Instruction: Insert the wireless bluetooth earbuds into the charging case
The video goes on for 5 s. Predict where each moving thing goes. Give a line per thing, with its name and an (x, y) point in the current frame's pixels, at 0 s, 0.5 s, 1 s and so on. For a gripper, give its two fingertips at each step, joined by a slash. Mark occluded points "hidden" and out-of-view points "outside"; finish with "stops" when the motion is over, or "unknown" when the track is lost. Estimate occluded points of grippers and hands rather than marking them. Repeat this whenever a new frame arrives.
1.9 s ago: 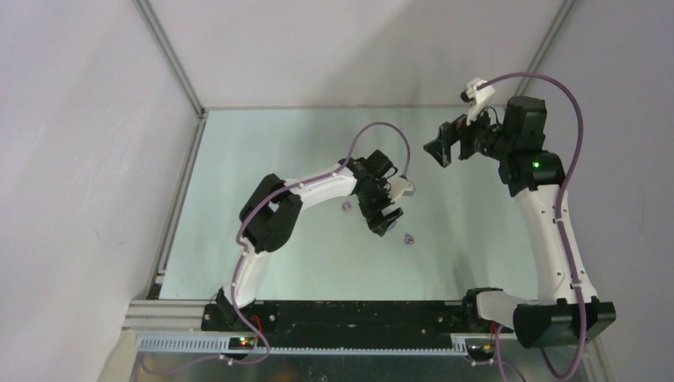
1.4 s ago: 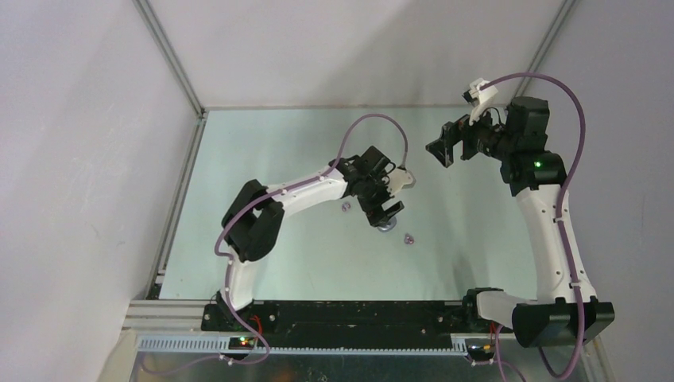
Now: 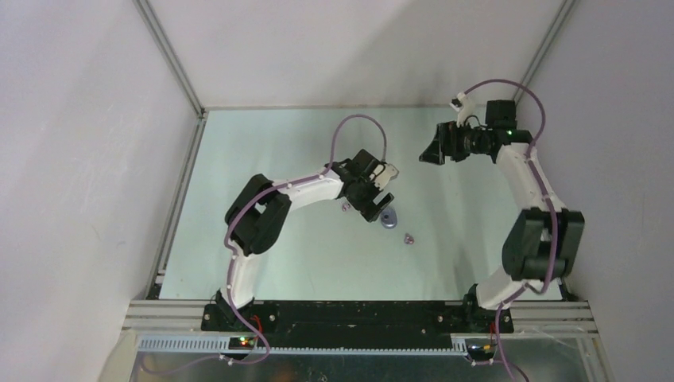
purple charging case: (389, 217) (388, 216) (388, 217) (389, 218) (388, 220) (387, 220) (391, 211) (397, 204) (404, 198) (405, 193) (394, 205)
robot's left gripper: (359, 199)/(376, 218) (358, 197)/(377, 211) (362, 206)/(379, 213) (374, 217)/(388, 216) (378, 221)/(388, 217) (380, 222)/(387, 219) (381, 221)/(391, 215) (388, 216)/(389, 214) (387, 214)/(395, 217) (379, 216)/(384, 229) (387, 226)/(386, 239)
robot's right gripper: (420, 158)/(437, 152) (395, 184)/(407, 186) (393, 193)/(405, 197) (393, 202)/(404, 205) (387, 211)/(396, 214) (384, 215)/(389, 217) (388, 207)/(391, 209) (397, 197)/(400, 197) (403, 194)/(405, 193) (407, 190)/(409, 188) (396, 200)/(397, 196)

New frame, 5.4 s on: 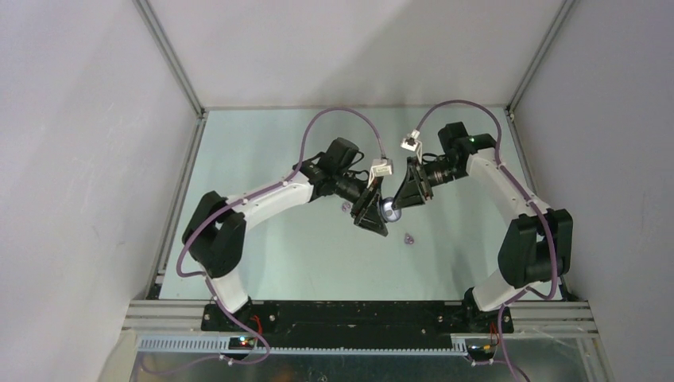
robot's left gripper: (389, 222)/(388, 234) (389, 221)/(388, 228) (388, 222)/(388, 227) (387, 224)/(387, 228) (388, 220)/(388, 224) (388, 214)/(388, 219) (388, 211)/(388, 217) (387, 211)/(388, 215) (386, 213)/(387, 217) (386, 215)/(386, 219) (384, 218)/(384, 222)

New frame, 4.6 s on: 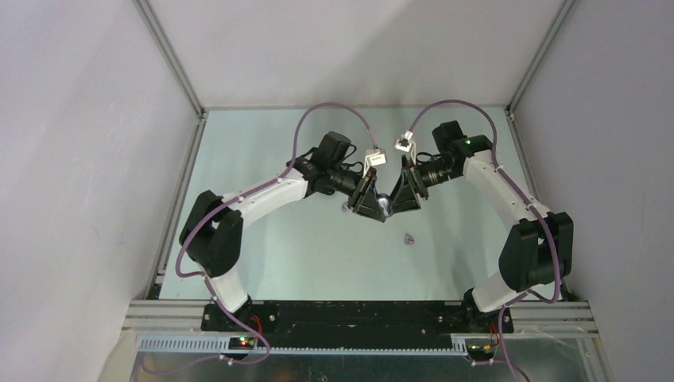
purple charging case: (382, 205) (385, 206) (380, 206) (351, 192) (334, 185) stops
robot's left gripper: (386, 216)/(386, 220) (384, 218)/(384, 223) (379, 217)/(379, 222) (354, 204)/(353, 212) (334, 198)/(335, 205) stops
robot's right gripper: (388, 210)/(389, 199) (394, 200)/(397, 192) (408, 196)/(414, 182) (417, 238)/(423, 227) (402, 245)/(407, 232) (401, 245)/(406, 232) (399, 250)/(404, 237) (402, 252)/(407, 239) (402, 253)/(407, 240) (406, 253)/(410, 241) (411, 245)/(415, 236)

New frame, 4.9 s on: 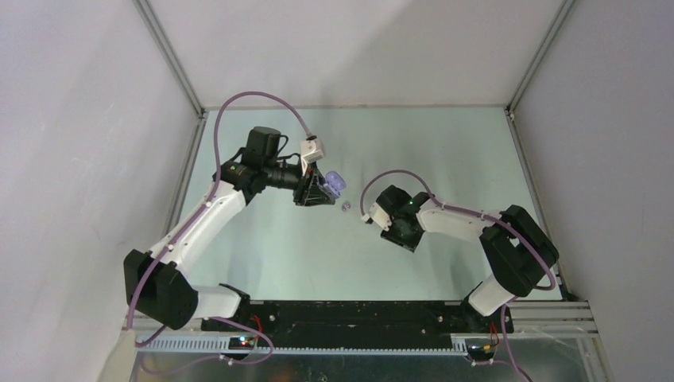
robot's right gripper: (410, 247)/(414, 238) (412, 240)/(415, 234) (411, 237)/(414, 231) (424, 228)/(429, 211) (426, 248)/(423, 234) (420, 236)/(417, 228) (422, 239)/(419, 231) (422, 240)/(420, 234) (419, 237)/(416, 229) (415, 235)/(413, 230) (406, 240)/(405, 237)

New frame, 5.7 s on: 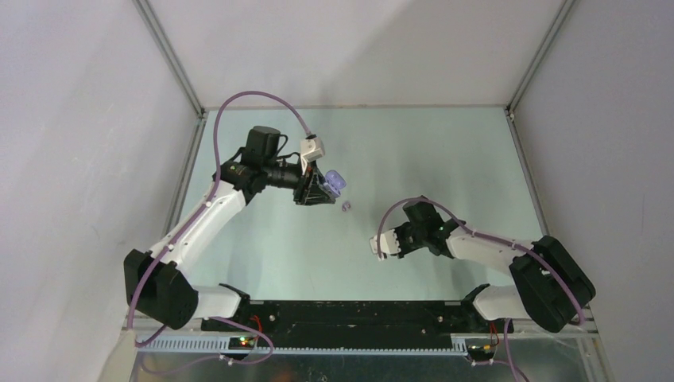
robot's right gripper: (397, 239)/(395, 234) (400, 224)/(399, 219) (401, 217)/(401, 211) (396, 235)/(397, 227) (402, 232)/(403, 227) (401, 237)/(402, 231) (403, 235)/(405, 229) (407, 233)/(409, 227) (411, 230)/(413, 224) (414, 225)/(416, 220) (414, 223)/(416, 217)

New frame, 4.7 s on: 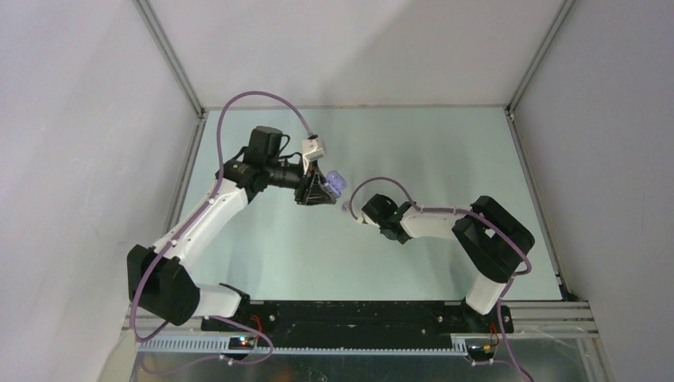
purple charging case: (333, 184) (333, 184) (333, 184) (334, 184) (337, 195) (341, 210) (343, 217) stops
purple earbud: hidden hidden hidden hidden hidden (372, 227) (367, 229) (358, 233) (354, 232) (354, 229) (353, 226)
robot's left gripper: (335, 194)/(336, 200) (335, 194)/(336, 200) (335, 194)/(336, 200) (335, 194)/(336, 200) (335, 196)/(336, 203) (340, 219)/(339, 226) (343, 229)/(341, 236) (345, 230)/(343, 238) (346, 229)/(344, 236) (346, 226)/(344, 234) (347, 223)/(346, 231)
robot's right gripper: (415, 224)/(416, 219) (413, 222)/(414, 217) (409, 216)/(409, 213) (400, 212)/(401, 209) (391, 208)/(392, 206) (379, 213)/(379, 212) (364, 234)/(364, 233) (357, 233)/(357, 232) (354, 229)/(354, 228) (354, 227)/(354, 226) (352, 221)/(353, 220)

